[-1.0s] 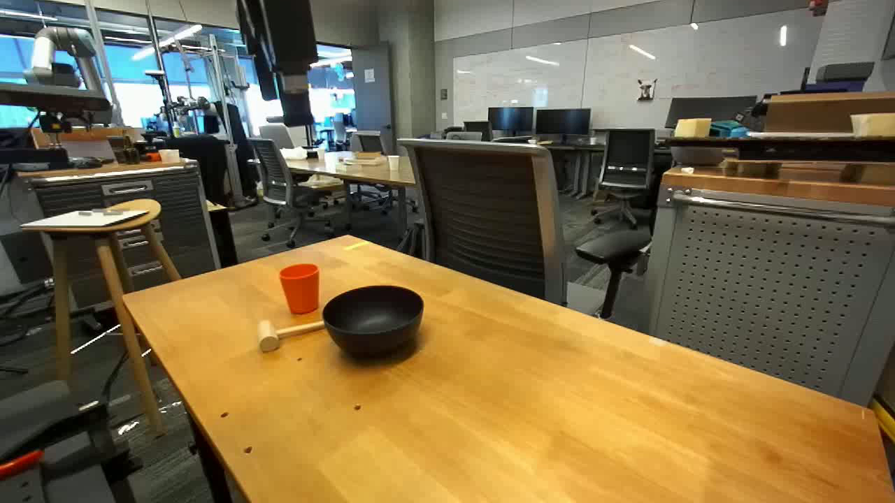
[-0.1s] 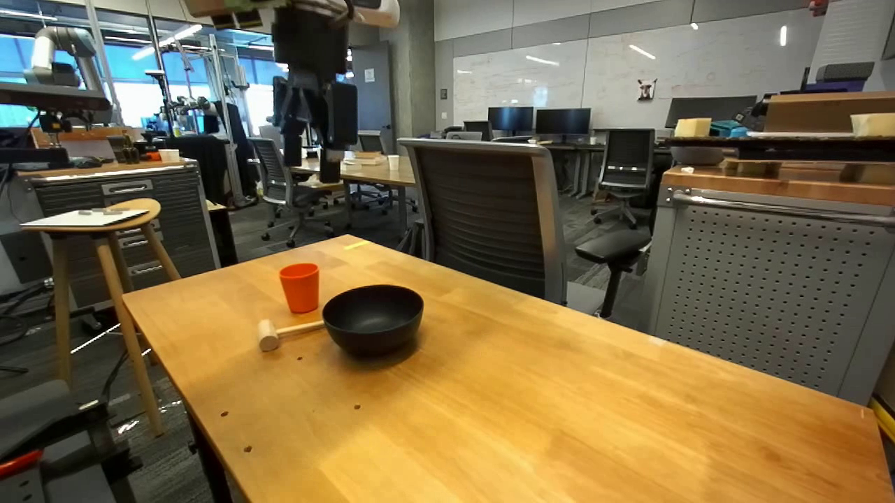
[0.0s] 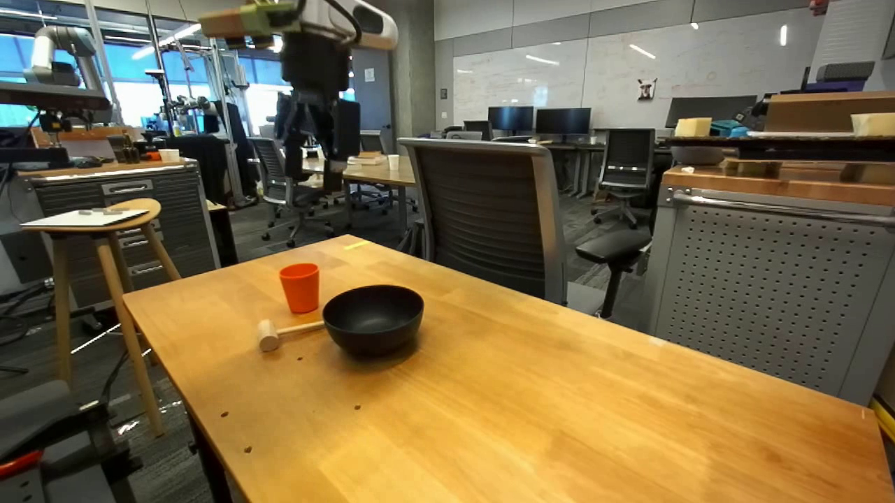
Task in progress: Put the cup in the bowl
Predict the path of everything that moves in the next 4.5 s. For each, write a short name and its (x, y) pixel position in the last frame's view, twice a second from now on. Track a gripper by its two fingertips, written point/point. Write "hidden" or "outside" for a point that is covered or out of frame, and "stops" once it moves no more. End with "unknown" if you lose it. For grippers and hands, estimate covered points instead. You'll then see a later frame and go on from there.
orange cup: (299, 288) (299, 288) (299, 288) (302, 286) (317, 275) (350, 248) (374, 239) (373, 278) (377, 303) (382, 310)
gripper: (332, 191)/(296, 178) (351, 237)/(310, 231) (350, 267)/(309, 260) (349, 283)/(316, 274) (330, 284)/(320, 280) (340, 267)/(338, 266) (407, 213)/(404, 213) (396, 263)/(394, 262) (391, 298)/(389, 297) (413, 289)/(389, 283)

